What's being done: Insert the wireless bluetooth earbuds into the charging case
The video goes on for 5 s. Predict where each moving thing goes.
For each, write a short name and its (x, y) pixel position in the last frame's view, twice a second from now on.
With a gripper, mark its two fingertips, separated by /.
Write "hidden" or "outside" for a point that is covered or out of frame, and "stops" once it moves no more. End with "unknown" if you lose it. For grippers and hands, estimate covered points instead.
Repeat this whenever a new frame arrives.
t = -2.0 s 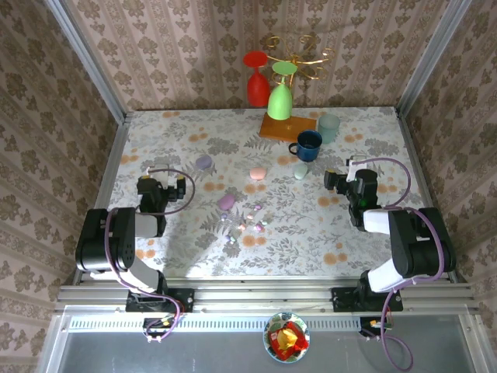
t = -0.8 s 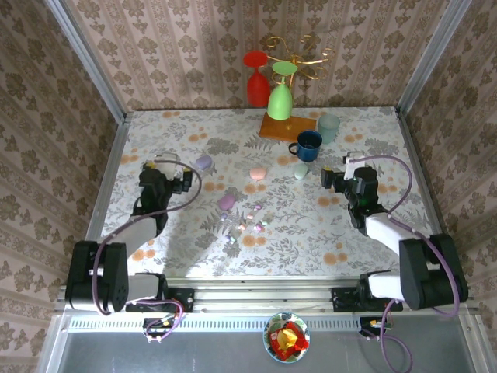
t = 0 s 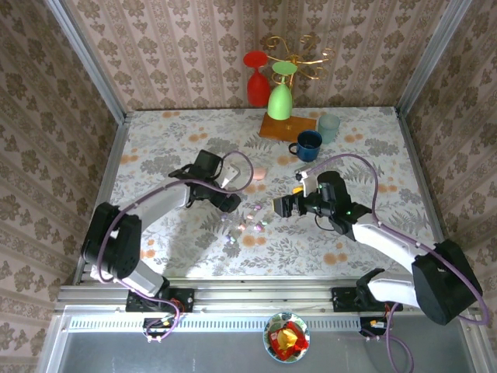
purple charging case: (226, 202) (226, 202) (227, 202) (240, 196) (252, 196) (259, 204) (259, 204) (260, 204) (265, 186) (264, 178) (262, 177)
robot's left gripper: (217, 186)/(235, 201) (220, 200)/(233, 210) (225, 202)/(231, 207) (238, 193)/(244, 199) (255, 199)/(258, 208) (260, 200)/(262, 209) (260, 201)/(262, 211) (258, 196)/(263, 213) (249, 176)/(260, 201) stops
robot's right gripper: (274, 200)/(293, 191) (271, 205)/(289, 196) (273, 200)/(294, 194) (277, 191)/(293, 194) (269, 197)/(276, 201) (263, 202)/(267, 203) (263, 201)/(268, 203) (264, 201)/(267, 202) (271, 183)/(272, 186) (270, 176)/(270, 178) (269, 174)/(269, 177)

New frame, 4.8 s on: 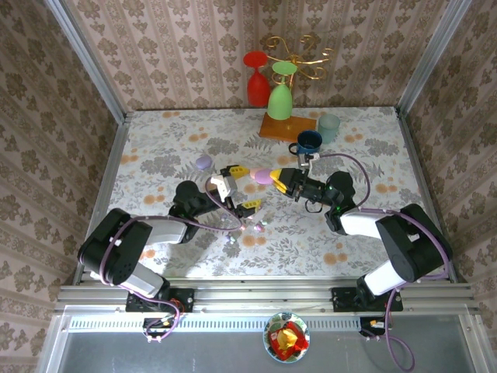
purple charging case: (264, 176) (259, 177) (258, 177) (258, 177) (258, 178) (257, 183) (256, 193) stops
robot's left gripper: (250, 172)/(261, 199) (255, 169)/(262, 189) (260, 174)/(263, 185) (260, 173)/(263, 187) (260, 175)/(262, 185) (258, 181)/(260, 190) (256, 192)/(258, 201) (256, 198)/(258, 206) stops
robot's right gripper: (271, 174)/(270, 177) (266, 174)/(265, 177) (265, 174)/(265, 177) (265, 174)/(264, 177) (265, 174)/(264, 177) (281, 161)/(280, 169) (279, 181)/(292, 171) (261, 207)/(270, 183) (256, 208)/(264, 184) (256, 191)/(268, 168) (257, 185)/(271, 162)

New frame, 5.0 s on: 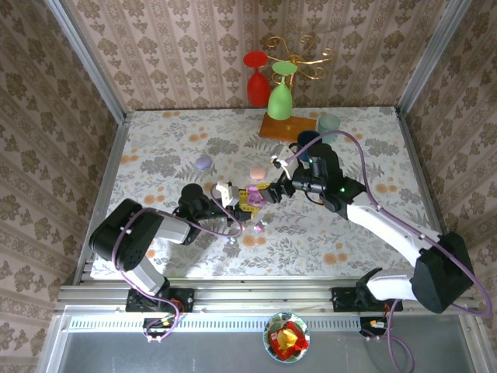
purple charging case: (256, 196) (252, 190) (246, 188) (242, 186) (239, 185) (227, 180) (208, 171) (188, 161) (182, 159) stops
robot's left gripper: (257, 198)/(259, 207) (252, 194)/(254, 202) (246, 191)/(249, 199) (243, 191)/(246, 198) (238, 188)/(242, 196) (234, 186)/(238, 193) (218, 176)/(223, 182) (191, 165)/(198, 170) (181, 164)/(188, 167) stops
robot's right gripper: (257, 185)/(271, 162) (275, 179)/(292, 172) (275, 204)/(286, 208) (256, 204)/(264, 208) (253, 204)/(260, 207) (250, 200)/(257, 203) (255, 198)/(265, 198) (247, 195)/(258, 190) (249, 203)/(259, 197) stops

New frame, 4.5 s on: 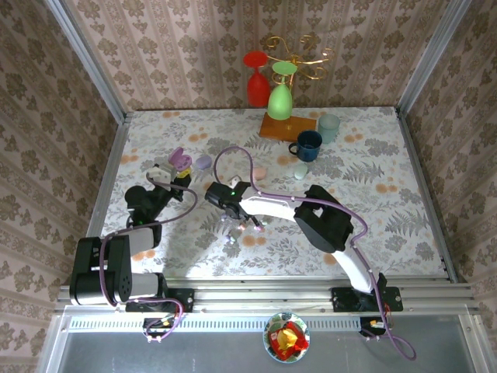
purple charging case: (180, 159) (183, 161) (186, 162) (189, 163) (210, 173) (226, 181) (229, 183) (230, 185) (230, 184) (239, 200) (242, 216)
purple earbud: hidden hidden hidden hidden hidden hidden hidden (233, 187) (233, 187) (255, 206) (272, 218)
robot's left gripper: (181, 164)/(189, 168) (182, 164)/(190, 168) (183, 164)/(190, 169) (192, 167)/(198, 172) (211, 176)/(216, 182) (227, 185)/(230, 192) (232, 188)/(235, 196) (232, 188)/(235, 196) (232, 188)/(235, 196) (232, 187)/(234, 194) (226, 179)/(231, 191)
robot's right gripper: (249, 204)/(258, 198) (251, 205)/(258, 199) (254, 204)/(258, 201) (261, 200)/(265, 198) (270, 190)/(275, 190) (266, 190)/(269, 188) (243, 183)/(245, 181) (235, 188)/(236, 185) (236, 186)/(238, 183) (236, 188)/(243, 179) (242, 183)/(252, 175)

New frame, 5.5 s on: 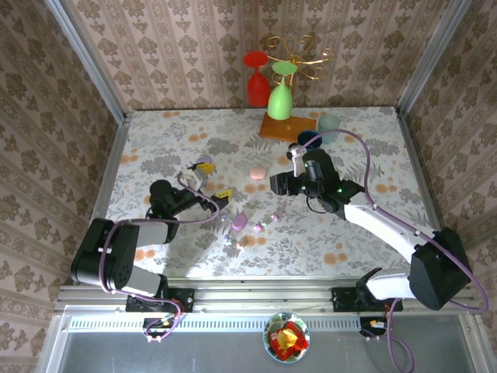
purple charging case: (239, 222) (239, 222) (239, 222) (239, 222) (239, 222) (236, 195) (238, 176) (238, 172) (237, 171) (239, 173) (250, 178)
robot's left gripper: (216, 167)/(231, 189) (213, 170)/(234, 185) (230, 202)/(250, 211) (233, 217)/(247, 222) (239, 216)/(247, 219) (233, 189)/(241, 189) (234, 172)/(240, 169) (232, 167)/(237, 164) (231, 168)/(236, 165) (224, 172)/(238, 164) (220, 179)/(238, 188)
robot's right gripper: (271, 180)/(287, 175) (266, 196)/(282, 191) (288, 193)/(306, 193) (294, 194)/(311, 194) (293, 192)/(311, 192) (289, 185)/(305, 185) (266, 181)/(278, 180) (237, 181)/(249, 171) (236, 177)/(240, 173) (241, 181)/(244, 178) (255, 184)/(257, 179)

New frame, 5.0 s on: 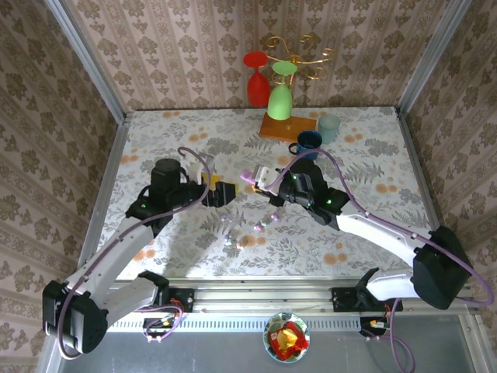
purple charging case: (250, 177) (248, 186) (249, 187) (250, 190) (255, 196) (259, 199) (258, 201) (257, 202) (256, 202) (255, 198) (255, 197)
robot's left gripper: (219, 178)/(237, 186) (241, 191)/(249, 200) (245, 186)/(250, 194) (248, 189)/(251, 194) (254, 196)/(256, 205) (258, 196)/(259, 207) (257, 198)/(258, 209) (256, 199)/(257, 210) (255, 199)/(256, 210) (254, 193)/(256, 213) (254, 193)/(256, 210)
robot's right gripper: (255, 184)/(257, 179) (256, 190)/(256, 185) (254, 193)/(255, 188) (253, 200)/(256, 183) (267, 206)/(272, 178) (265, 209)/(270, 183) (263, 204)/(269, 180) (262, 209)/(263, 189) (261, 209)/(261, 198) (260, 203)/(261, 194) (260, 202)/(260, 192)

